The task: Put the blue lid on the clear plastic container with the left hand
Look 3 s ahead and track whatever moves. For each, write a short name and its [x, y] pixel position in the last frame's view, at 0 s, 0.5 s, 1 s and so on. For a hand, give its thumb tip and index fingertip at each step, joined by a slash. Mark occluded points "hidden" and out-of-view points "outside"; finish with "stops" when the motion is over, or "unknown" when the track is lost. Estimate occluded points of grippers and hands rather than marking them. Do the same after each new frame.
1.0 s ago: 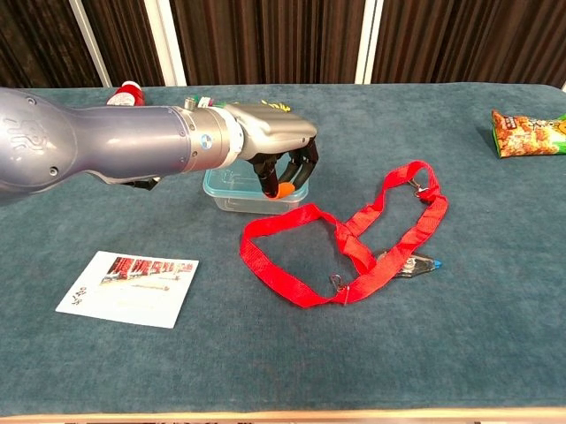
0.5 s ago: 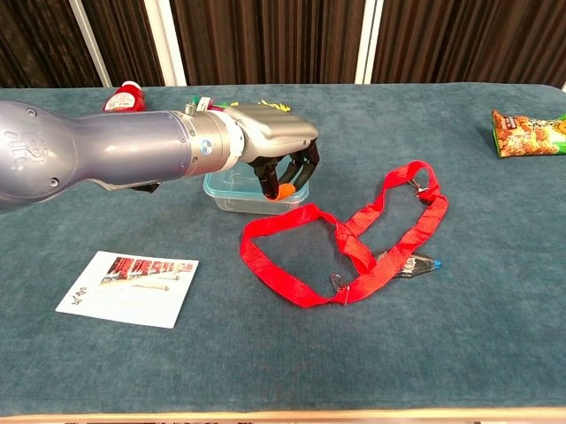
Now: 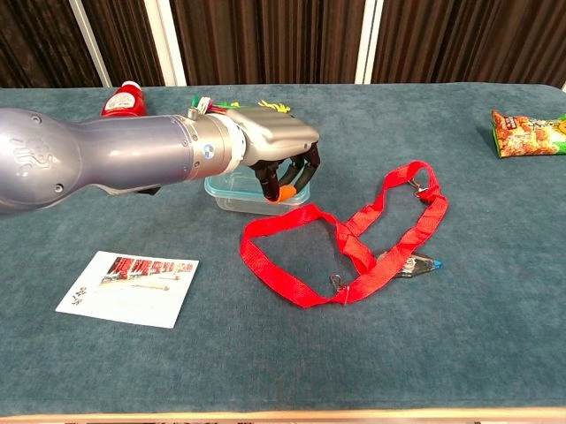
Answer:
five-fingered robot hand: [293, 190]/[297, 189] [294, 192]/[298, 191] [294, 193]/[298, 193] [291, 177]/[296, 176] [284, 140]/[290, 137] [142, 99]/[159, 46] outside

